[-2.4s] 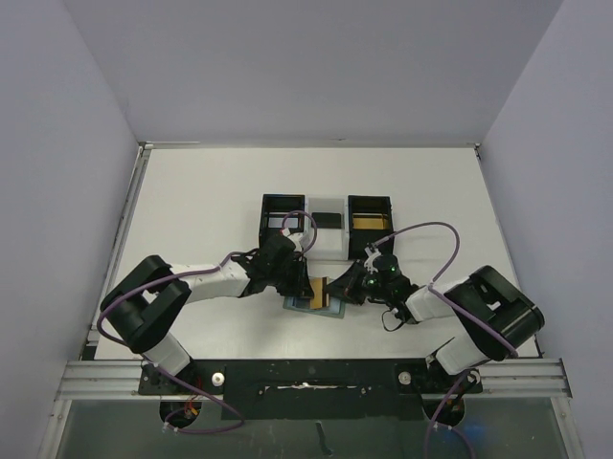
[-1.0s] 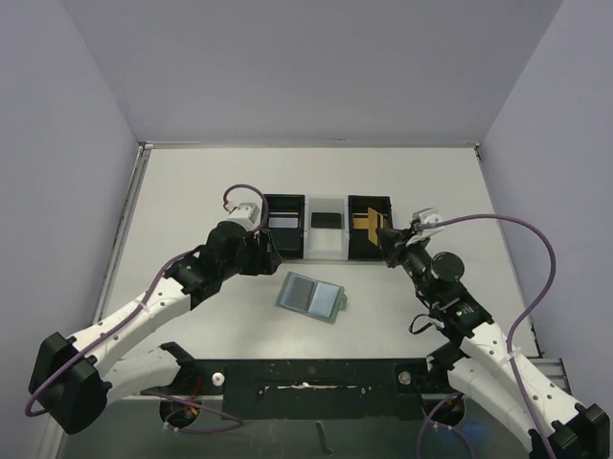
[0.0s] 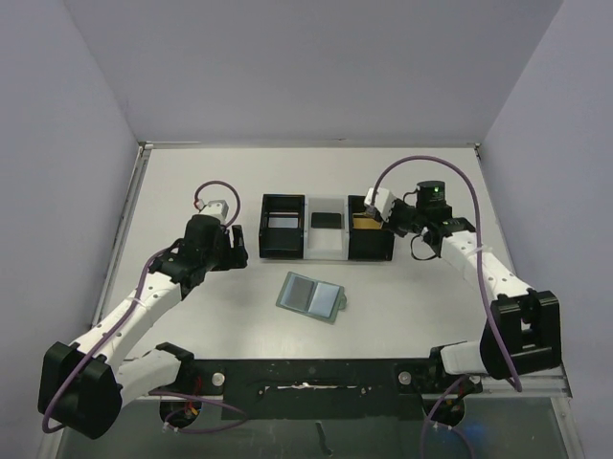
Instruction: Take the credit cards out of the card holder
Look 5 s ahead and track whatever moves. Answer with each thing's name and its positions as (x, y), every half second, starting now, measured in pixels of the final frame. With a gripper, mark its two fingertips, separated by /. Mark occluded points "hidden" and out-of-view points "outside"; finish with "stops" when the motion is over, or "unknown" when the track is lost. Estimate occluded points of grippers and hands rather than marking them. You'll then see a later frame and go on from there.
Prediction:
robot's right gripper: (378, 218)/(378, 218) (373, 217)/(373, 217) (366, 213)/(366, 213) (367, 217)/(367, 214) (367, 223)/(369, 212) (367, 223)/(369, 211) (361, 199)/(379, 177) (366, 200)/(392, 200) (306, 254)/(335, 258) (304, 267)/(329, 273) (300, 276)/(317, 281)

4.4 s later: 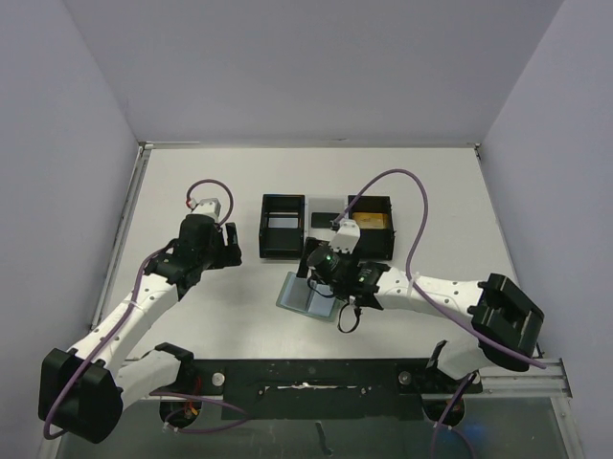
robot's left gripper: (217, 254)/(239, 252) (216, 254)/(239, 252) (216, 254)/(239, 252) (215, 254)/(238, 251) (215, 254)/(238, 251) (217, 254)/(239, 252) (217, 254)/(239, 252) (229, 257)/(250, 255) (224, 256)/(245, 253) stops
robot's right gripper: (302, 262)/(331, 268) (303, 276)/(320, 281) (296, 276)/(315, 282) (288, 281)/(311, 285) (289, 283)/(309, 285) (286, 284)/(309, 285) (288, 284)/(305, 284) (292, 282)/(305, 283) (281, 284)/(305, 284) stops

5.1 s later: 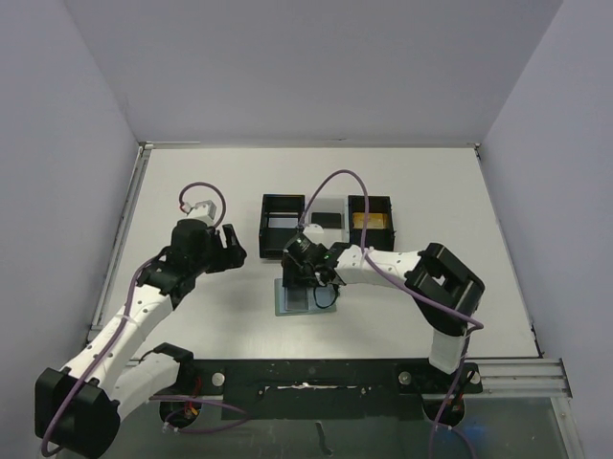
robot's left gripper: (223, 256)/(245, 252) (250, 270)/(266, 267) (286, 293)/(295, 292) (288, 296)/(295, 295) (294, 297)/(298, 296) (298, 295)/(305, 294) (315, 291)/(324, 291) (300, 282)/(309, 282) (299, 288)/(308, 287) (307, 289)/(315, 288) (309, 293)/(313, 293)
robot's right gripper: (286, 282)/(304, 283) (286, 281)/(303, 283) (286, 280)/(303, 283) (286, 280)/(303, 283) (285, 279)/(306, 283) (299, 263)/(324, 268) (326, 267)/(347, 276) (319, 273)/(327, 276) (316, 287)/(324, 289) (320, 291)/(328, 294) (321, 290)/(328, 293)

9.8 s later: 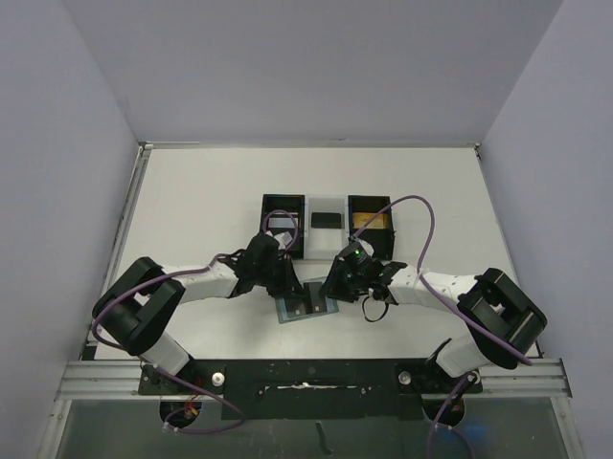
robot's right gripper: (320, 293)/(326, 295) (320, 293)/(326, 296) (319, 294)/(324, 297) (317, 294)/(321, 296) (311, 295)/(315, 297) (316, 288)/(321, 290) (316, 289)/(321, 291) (316, 290)/(319, 291) (311, 297)/(314, 299) (322, 295)/(327, 297) (325, 297)/(325, 297)

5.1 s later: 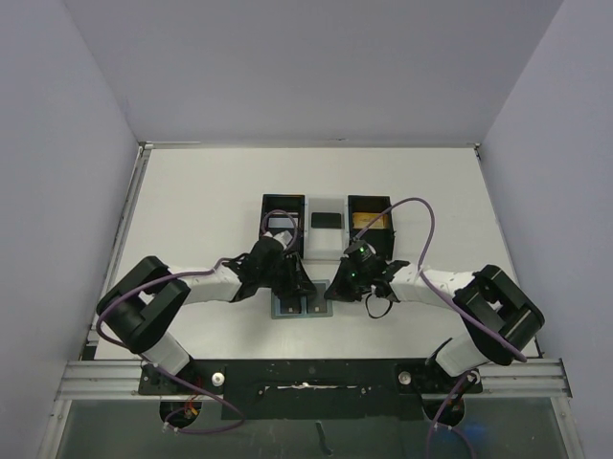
robot's left gripper: (307, 294)/(315, 291) (309, 295)/(310, 295) (307, 296)/(307, 296) (307, 299)/(307, 299) (304, 302)/(304, 302) (299, 306)/(299, 306) (310, 294)/(310, 294) (310, 296)/(311, 296) (311, 296)/(313, 296) (309, 298)/(309, 298) (303, 302)/(303, 302)
robot's right gripper: (325, 297)/(325, 297) (323, 298)/(323, 298) (320, 296)/(320, 296) (318, 296)/(318, 296) (317, 296)/(317, 296) (316, 296)/(316, 296) (319, 285)/(323, 287) (321, 291)/(331, 294) stops

